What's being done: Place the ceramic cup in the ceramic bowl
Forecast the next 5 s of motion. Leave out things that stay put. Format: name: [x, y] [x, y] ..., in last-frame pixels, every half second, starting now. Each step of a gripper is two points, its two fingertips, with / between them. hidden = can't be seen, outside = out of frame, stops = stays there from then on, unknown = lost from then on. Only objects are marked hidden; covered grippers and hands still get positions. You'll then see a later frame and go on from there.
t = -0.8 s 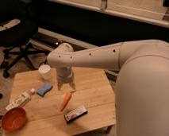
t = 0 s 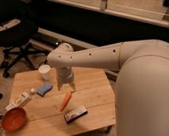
robot's right gripper: [59, 89]/[76, 87] [59, 89]/[76, 87] [59, 89]/[76, 87] [59, 89]/[76, 87] [59, 89]/[76, 87] [59, 88]/[75, 87] [58, 77]/[73, 75] [51, 70]/[66, 66] [48, 65]/[62, 62] [44, 67]/[58, 64] [45, 70]/[57, 68]

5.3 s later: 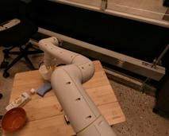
white ceramic cup: [46, 73] [43, 69] [41, 76] [33, 98] [19, 101] [12, 101] [13, 105] [13, 110] [13, 115] [11, 117] [12, 119]
robot's right gripper: [48, 73]/[53, 72] [47, 67]/[48, 66] [48, 71]/[49, 71] [40, 93]/[41, 93] [23, 99]/[24, 98] [15, 96]/[16, 95] [19, 100]/[20, 99] [17, 104]/[18, 103] [15, 113]/[19, 107] [8, 120]/[19, 102] [6, 120]/[21, 100]

